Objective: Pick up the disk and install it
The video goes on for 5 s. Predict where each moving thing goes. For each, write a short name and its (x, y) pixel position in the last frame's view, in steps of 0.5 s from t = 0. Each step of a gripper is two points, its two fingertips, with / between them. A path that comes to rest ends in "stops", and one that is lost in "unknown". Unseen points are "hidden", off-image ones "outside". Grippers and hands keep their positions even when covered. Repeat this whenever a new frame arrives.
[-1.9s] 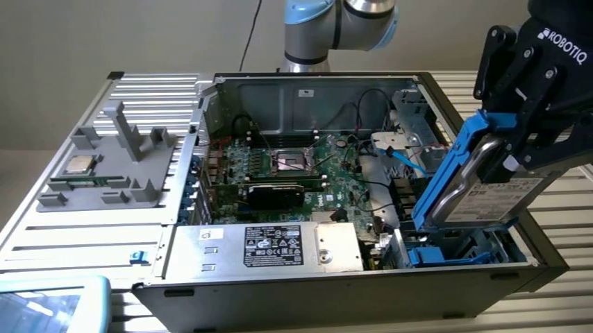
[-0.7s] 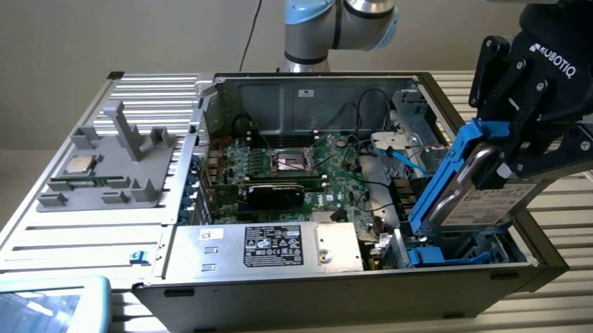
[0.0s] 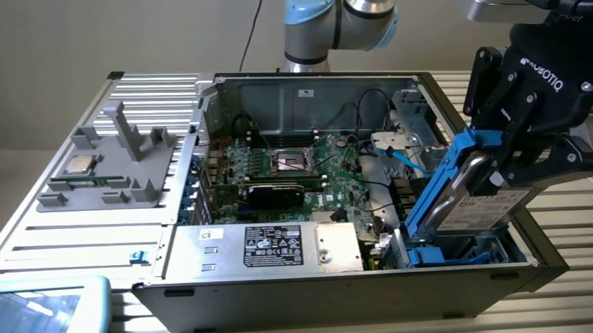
hard disk in blue caddy: (478, 187) (475, 190) (473, 192) (472, 193) (471, 194) (469, 197) (467, 200) (465, 202) (463, 204) stops
gripper: (469, 165)/(482, 187) (466, 168)/(478, 191) (464, 171)/(476, 194) (463, 171)/(476, 194) (462, 173)/(474, 195) (460, 175)/(471, 198) (458, 178)/(469, 200) (456, 181)/(467, 203) (454, 184)/(465, 206) stops

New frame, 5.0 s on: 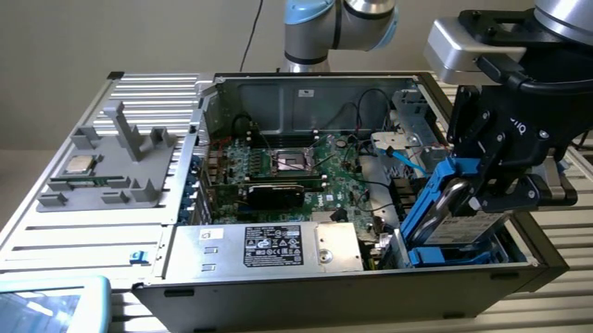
hard disk in blue caddy: (461, 208) (454, 219) (447, 231) (440, 242) (433, 253) stops
gripper: (453, 186)/(464, 208) (452, 187)/(463, 209) (451, 189)/(461, 211) (450, 191)/(460, 213) (448, 187)/(462, 217) (451, 183)/(468, 216) (458, 182)/(475, 215) stops

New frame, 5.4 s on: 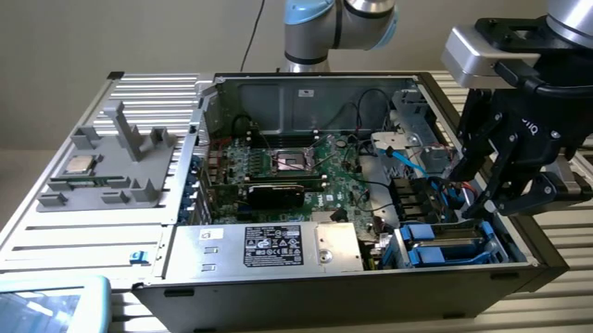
gripper: (462, 178)/(479, 210) (477, 176)/(495, 207) (487, 171)/(505, 202) (492, 167)/(511, 196) (488, 165)/(509, 199) (486, 168)/(504, 202) (486, 167)/(502, 201) (484, 165)/(500, 198) (478, 165)/(492, 197) (478, 167)/(490, 199) (472, 169)/(483, 200)

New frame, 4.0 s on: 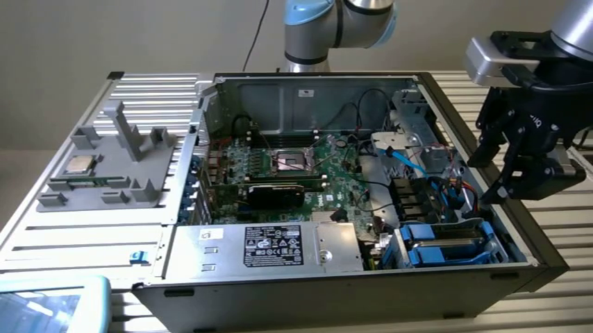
gripper: (478, 165)/(492, 197) (478, 167)/(490, 199) (472, 169)/(483, 200) (464, 170)/(473, 201) (462, 171)/(470, 202) (462, 170)/(469, 200) (460, 171)/(465, 201) (454, 172)/(459, 202) stops

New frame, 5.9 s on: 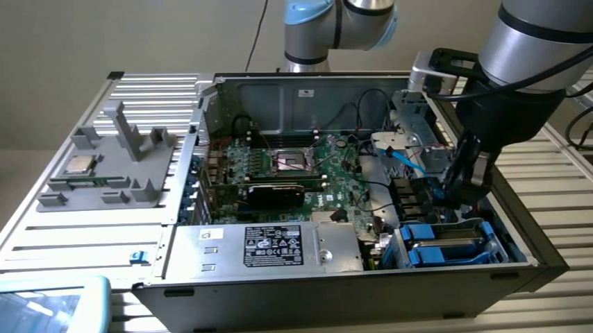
gripper: (455, 177)/(450, 202) (454, 183)/(451, 197) (451, 178)/(448, 192) (451, 174)/(449, 188) (453, 177)/(450, 191) (454, 180)/(451, 194) (454, 183)/(452, 197) (450, 186)/(447, 200) stops

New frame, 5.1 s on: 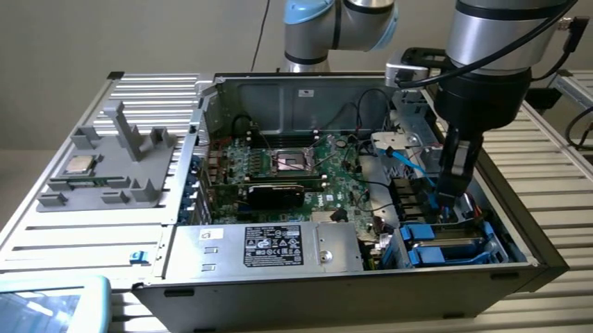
gripper: (447, 186)/(445, 200) (447, 187)/(444, 200) (447, 186)/(444, 200) (449, 179)/(444, 202) (455, 170)/(450, 194) (466, 159)/(462, 184) (473, 156)/(469, 182) stops

